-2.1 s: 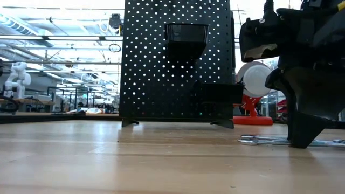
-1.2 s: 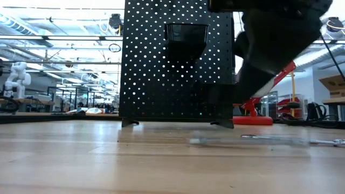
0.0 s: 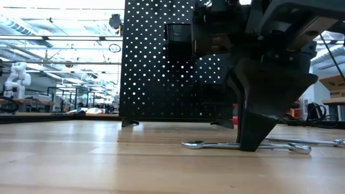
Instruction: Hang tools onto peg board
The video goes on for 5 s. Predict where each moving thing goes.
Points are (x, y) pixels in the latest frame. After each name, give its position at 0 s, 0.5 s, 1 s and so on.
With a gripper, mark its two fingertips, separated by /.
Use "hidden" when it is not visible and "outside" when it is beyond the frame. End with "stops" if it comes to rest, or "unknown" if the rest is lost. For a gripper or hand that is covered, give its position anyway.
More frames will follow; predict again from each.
large silver combination wrench: (246, 146) (224, 139) (209, 137) (206, 140) (206, 140) (206, 140) (206, 140) (206, 140) (202, 140) (171, 141) (170, 141)
robot's left gripper: outside outside outside outside outside outside outside outside (101, 17)/(100, 17) (109, 70)/(109, 69) (124, 104)/(121, 103)
robot's right gripper: (255, 174)/(254, 173) (226, 148)/(226, 148) (203, 103)/(203, 103) (193, 80)/(193, 80) (191, 59)/(191, 59) (199, 67)/(198, 69) (205, 131)/(203, 126) (217, 157)/(216, 156) (201, 147)/(201, 147) (171, 112)/(171, 112) (169, 110)/(169, 110)

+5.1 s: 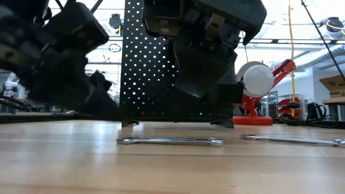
large silver combination wrench: (170, 141) (180, 140) (184, 141) (184, 141) (183, 141) (169, 134) (161, 124) (160, 140) (161, 140) (158, 139) (154, 139)
robot's left gripper: (123, 117)/(116, 116) (134, 148)/(129, 150) (134, 153)/(130, 155) (134, 154)/(129, 156) (136, 150)/(131, 152) (144, 113)/(138, 111) (136, 104)/(128, 99) (127, 123)/(117, 122) (125, 143)/(117, 144) (123, 147)/(115, 149) (128, 141)/(121, 141)
robot's right gripper: (169, 110)/(169, 110) (175, 111)/(175, 111) (228, 124)/(221, 124) (232, 156)/(226, 150) (230, 157)/(230, 156) (211, 130)/(211, 130) (198, 97)/(198, 97) (195, 93)/(195, 93) (175, 95)/(174, 94) (195, 148)/(191, 139) (186, 153)/(185, 153)

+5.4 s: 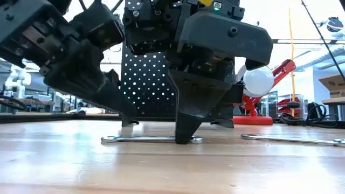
large silver combination wrench: (152, 139) (139, 138) (130, 137) (126, 135) (123, 133) (125, 133) (126, 132) (133, 88) (127, 64) (120, 57) (119, 40)
robot's left gripper: (133, 111)/(125, 106) (118, 119)/(108, 117) (109, 135)/(97, 135) (111, 135)/(99, 136) (108, 151)/(101, 154) (104, 153)/(103, 154) (112, 138)/(111, 138) (121, 89)/(120, 89) (116, 68)/(115, 68) (115, 62)/(114, 62) (124, 42)/(115, 34)
robot's right gripper: (179, 149)/(179, 149) (163, 136)/(163, 136) (156, 131)/(156, 131) (142, 127)/(142, 127) (135, 124)/(135, 124) (139, 123)/(139, 123) (125, 73)/(133, 76) (123, 72)/(131, 74) (118, 70)/(123, 71) (111, 62)/(113, 62) (114, 48)/(114, 48)

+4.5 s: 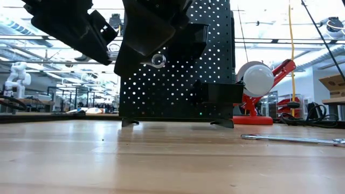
large silver combination wrench: (120, 57) (119, 40) (117, 14) hidden hidden hidden hidden hidden hidden hidden hidden
robot's left gripper: (115, 62)/(114, 62) (124, 42)/(115, 34) outside outside outside outside outside outside outside outside outside
robot's right gripper: (111, 62)/(113, 62) (114, 48)/(114, 48) (116, 28)/(117, 28) outside outside outside outside outside outside outside outside

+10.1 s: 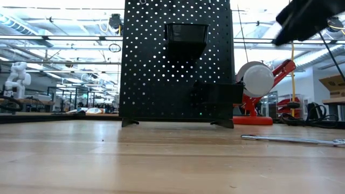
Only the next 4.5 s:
silver combination wrench: (294, 140) (294, 140) (291, 139) (272, 135) (264, 137) (265, 140) (264, 140) (259, 137) (241, 130) (236, 139)
robot's right gripper: (288, 20)/(274, 35) (304, 132)/(295, 129) (301, 149)/(301, 148) (273, 124)/(273, 124) (249, 84)/(249, 84) (262, 134)/(257, 129) (268, 154)/(267, 154) (261, 141)/(261, 141) (232, 109)/(232, 109) (231, 107)/(231, 107)

